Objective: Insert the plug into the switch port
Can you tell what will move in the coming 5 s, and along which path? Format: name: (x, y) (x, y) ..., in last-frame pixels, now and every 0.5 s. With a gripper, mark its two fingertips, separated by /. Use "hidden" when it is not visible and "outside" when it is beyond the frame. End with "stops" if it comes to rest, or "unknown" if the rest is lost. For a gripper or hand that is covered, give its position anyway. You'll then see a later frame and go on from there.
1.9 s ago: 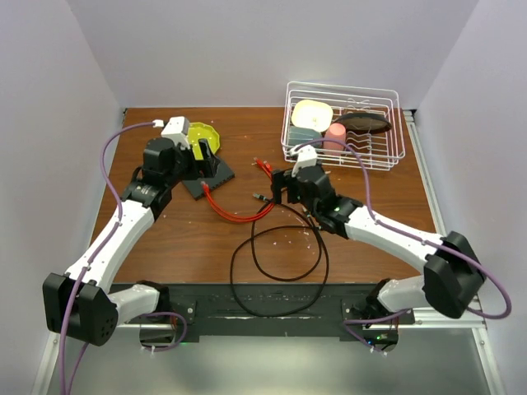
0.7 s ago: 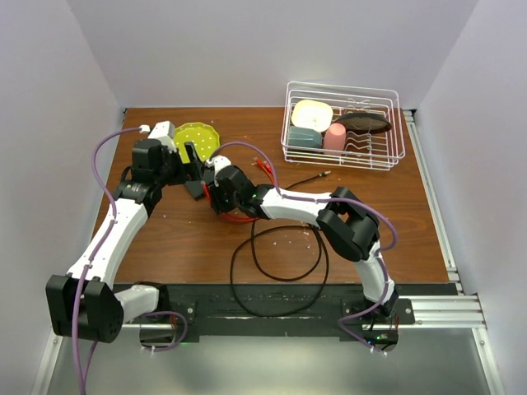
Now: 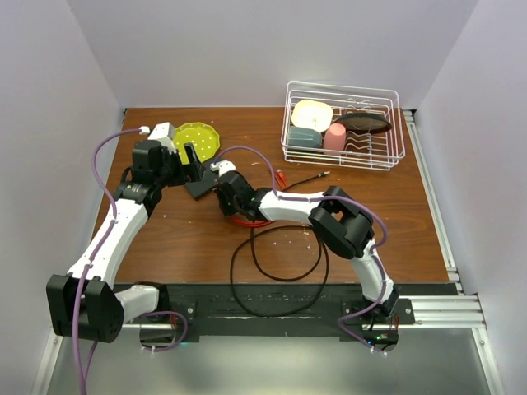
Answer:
red network cable: (258, 204) (277, 186) (282, 170) (347, 143) (348, 175) (319, 226) (318, 228) (318, 228) (319, 223) (331, 200) (356, 160)
red network cable: (259, 206) (279, 188) (284, 172) (350, 143) (352, 177) (321, 225) (319, 227) (319, 227) (319, 226) (318, 223) (319, 220)
long black cable: (282, 247) (286, 251) (289, 251) (303, 246) (321, 247) (322, 253) stops
robot's left gripper: (177, 172)/(203, 168) (180, 170)/(206, 166) (184, 168)/(209, 165) (185, 169)/(210, 166) (187, 170)/(212, 168) (187, 171)/(212, 168) (192, 169)/(215, 167) (194, 170)/(217, 168) (195, 170)/(218, 168) (195, 170)/(218, 167) (197, 166)/(219, 165)
robot's right gripper: (223, 205)/(223, 205) (256, 169)/(256, 169) (266, 165)/(266, 165) (340, 118)/(341, 118) (325, 131)/(325, 131) (277, 212)/(287, 205) (266, 208)/(277, 201) (276, 211)/(284, 207) (282, 216)/(282, 215) (301, 154)/(302, 154) (304, 138)/(305, 138)

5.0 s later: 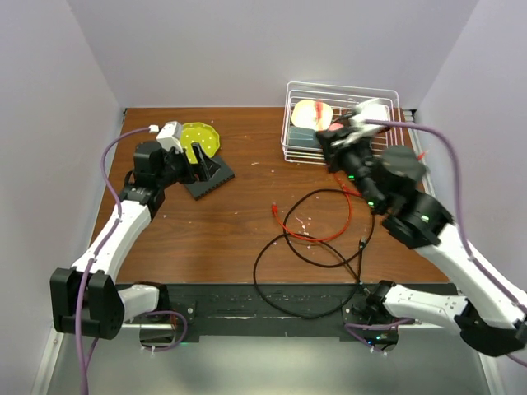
red network cable: (358, 158) (315, 196) (298, 208) (295, 207) (291, 206) (289, 205) (289, 204) (290, 203) (290, 202) (289, 200) (286, 195)
robot's left gripper: (196, 167)/(219, 165) (213, 166)/(229, 168) (231, 167)/(239, 174) (243, 178)/(246, 182) (249, 181)/(249, 181) (248, 182)/(248, 182) (240, 162)/(249, 181) (233, 158)/(247, 163) (247, 167)/(255, 170) (256, 171)/(256, 171) (251, 162)/(251, 163)
robot's right gripper: (314, 133)/(314, 133) (263, 211)/(264, 211) (254, 205)/(254, 205) (253, 203)/(253, 203) (250, 203)/(257, 195) (245, 196)/(246, 196) (251, 194)/(251, 194) (251, 191)/(252, 191) (253, 184)/(254, 184) (252, 185)/(255, 183) (246, 185)/(267, 173)

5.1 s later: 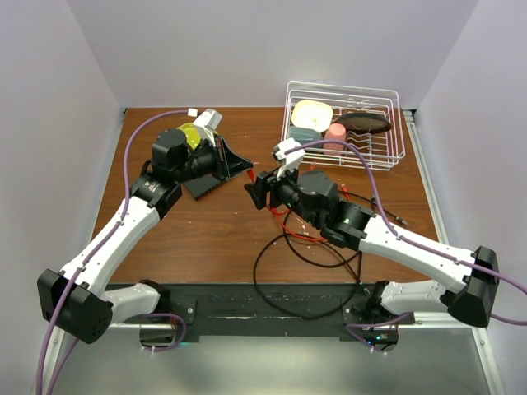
robot's left gripper: (251, 163)/(251, 163) (251, 163)/(251, 163) (252, 162)/(252, 162) (244, 158)/(258, 165) (199, 167)/(222, 164) (178, 185)/(201, 177) (181, 182)/(203, 174) (181, 168)/(203, 161) (181, 159)/(202, 151) (183, 167)/(204, 159) (185, 166)/(205, 158)
robot's right gripper: (245, 185)/(262, 175) (247, 186)/(254, 183) (250, 180)/(251, 179) (251, 178)/(251, 178) (252, 184)/(252, 184) (245, 172)/(245, 172) (243, 169)/(243, 169) (238, 169)/(238, 169) (237, 170)/(237, 170) stops

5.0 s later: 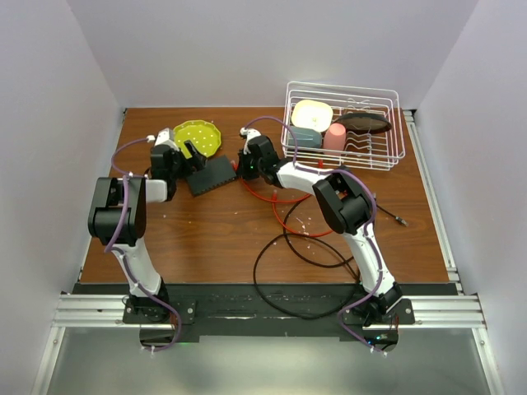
black network switch: (212, 175) (216, 198) (217, 209) stops
red network cable: (280, 186) (278, 191) (282, 194) (274, 217) (277, 234) (275, 238) (274, 238) (272, 236) (269, 236) stops
robot's left gripper: (185, 166)/(205, 158) (191, 188)/(210, 180) (186, 197)/(206, 188) (188, 202)/(209, 194) (195, 201)/(214, 194) (197, 203)/(211, 198) stops
robot's right gripper: (237, 174)/(237, 174) (236, 185)/(236, 185) (244, 181)/(244, 181) (238, 223)/(238, 223) (235, 249)/(235, 249) (233, 250)/(233, 250) (234, 250)/(234, 250) (229, 246)/(229, 246) (227, 243)/(227, 243) stops

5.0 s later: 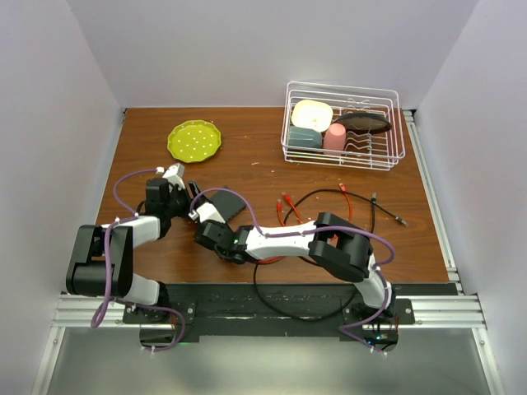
black network switch: (218, 209) (219, 208) (219, 207) (219, 204) (218, 193) (217, 188) (217, 187) (217, 187) (220, 190) stops
red network cable: (266, 235) (265, 234) (264, 233) (264, 231) (261, 223) (258, 217) stops
robot's left gripper: (198, 205)/(212, 202) (199, 203)/(211, 201) (199, 200)/(209, 199) (200, 197)/(209, 196) (207, 196)/(214, 196) (201, 188)/(215, 186) (200, 178)/(214, 175) (200, 177)/(213, 175) (205, 181)/(214, 180) (210, 187)/(214, 187) (215, 189)/(226, 188)
robot's right gripper: (224, 241)/(224, 241) (222, 239)/(222, 239) (221, 238)/(221, 238) (220, 234)/(220, 234) (213, 224)/(213, 224) (212, 215)/(212, 215) stops

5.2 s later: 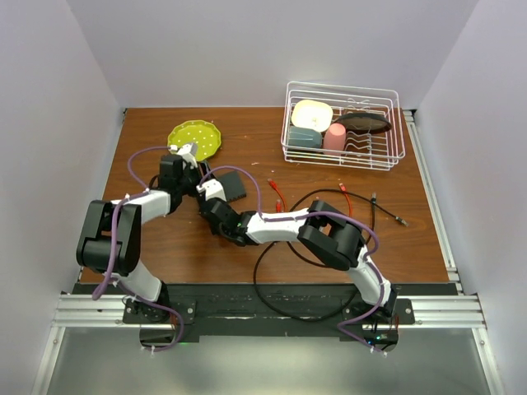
black network switch: (221, 189) (221, 188) (221, 189) (221, 189) (221, 189) (222, 190) (223, 192) (225, 194) (228, 198) stops
robot's left gripper: (208, 186)/(221, 184) (204, 175)/(217, 173) (212, 176)/(215, 175) (214, 176)/(214, 176) (214, 178)/(214, 178) (210, 179)/(210, 179) (203, 187)/(203, 187) (206, 186)/(206, 186) (217, 185)/(217, 185) stops

